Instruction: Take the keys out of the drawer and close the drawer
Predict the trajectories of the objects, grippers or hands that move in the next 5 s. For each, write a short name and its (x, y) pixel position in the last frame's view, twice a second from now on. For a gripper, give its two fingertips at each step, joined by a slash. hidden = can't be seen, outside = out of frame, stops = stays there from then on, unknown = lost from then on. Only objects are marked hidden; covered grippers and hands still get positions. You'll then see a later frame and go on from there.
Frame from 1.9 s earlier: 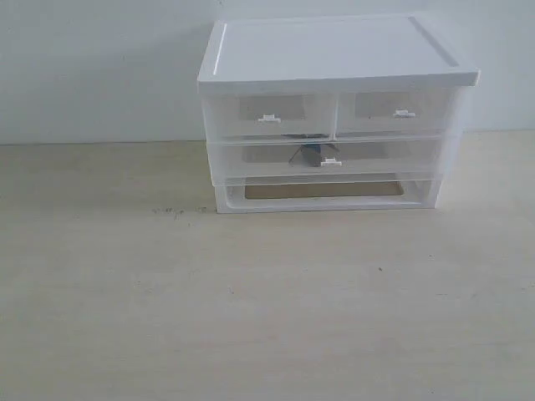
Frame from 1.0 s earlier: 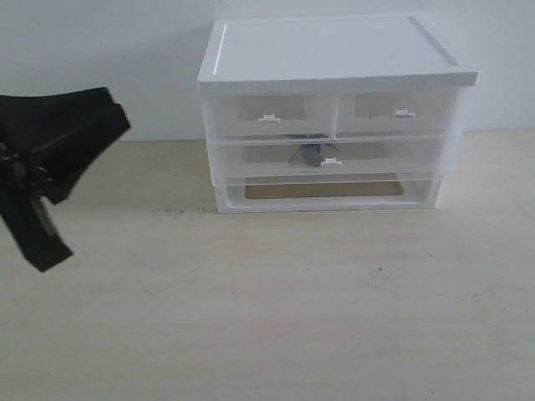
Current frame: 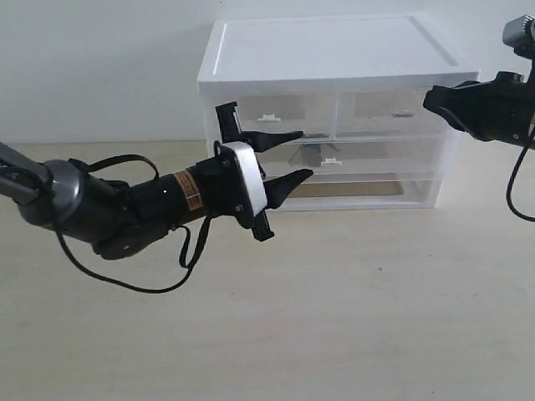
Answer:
wide clear plastic drawer: (327, 154) (327, 154) (327, 154) (328, 157) (333, 168) (339, 182) (344, 193) stops
bunch of keys with blue fob: (311, 148) (311, 148) (311, 148) (312, 151) (314, 163) (317, 179) (320, 192) stops
robot's left gripper: (305, 136)/(314, 173) (345, 148)/(343, 182) (352, 148)/(348, 180) (350, 163)/(349, 167) (355, 191)/(354, 194) (376, 223)/(374, 228) (384, 206)/(378, 236) (362, 111)/(395, 166) (340, 64)/(364, 83) (312, 123)/(350, 161) (301, 133)/(344, 157)

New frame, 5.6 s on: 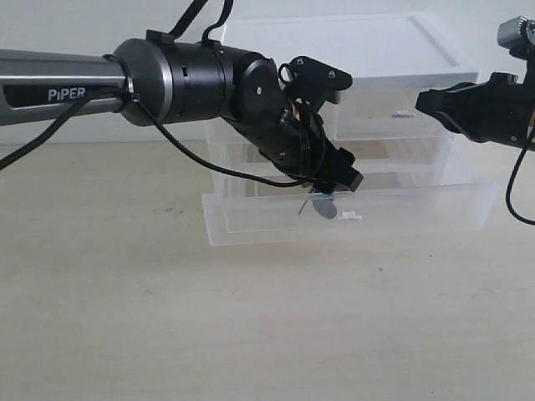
bunch of keys with blue fob: (320, 192) (320, 192) (320, 192) (320, 192) (317, 195) (317, 202) (329, 209) (332, 228) (331, 252) (332, 272) (332, 289)
robot's left gripper: (312, 164)/(352, 188) (320, 160)/(359, 179) (305, 170)/(343, 190) (319, 176)/(359, 194) (327, 190)/(333, 193) (321, 165)/(324, 166) (310, 137)/(313, 139) (368, 284)/(370, 289) (339, 243)/(341, 247) (347, 249)/(350, 255) (341, 259)/(348, 284)

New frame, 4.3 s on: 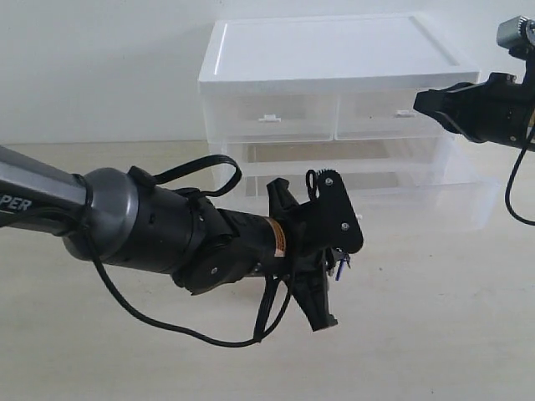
wide clear plastic drawer: (344, 193) (344, 193) (344, 193) (344, 193) (330, 162) (328, 157) stops
bunch of keys with blue fob: (332, 263) (332, 286) stops
robot's left gripper: (343, 257)/(344, 261) (340, 230)/(354, 276) (364, 332)/(365, 337) (328, 222)/(330, 225) (317, 168)/(319, 170) (299, 159)/(300, 162) (308, 207)/(309, 210) (326, 305)/(327, 309) (360, 341)/(361, 345) (342, 275)/(343, 278) (340, 218)/(342, 221)

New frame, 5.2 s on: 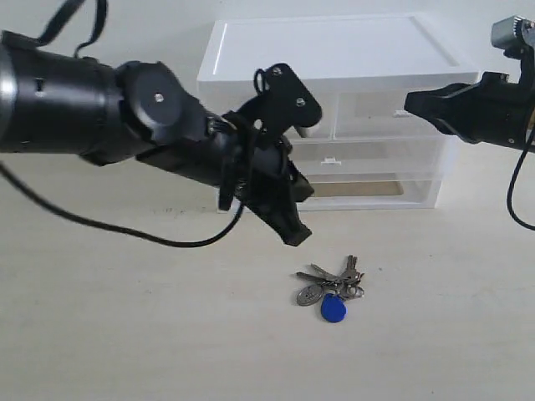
robot's left gripper: (312, 194)/(314, 197) (131, 97)/(135, 99) outside outside outside outside outside outside outside outside outside
robot's right gripper: (405, 101)/(405, 101) (464, 67)/(464, 66) outside outside stops

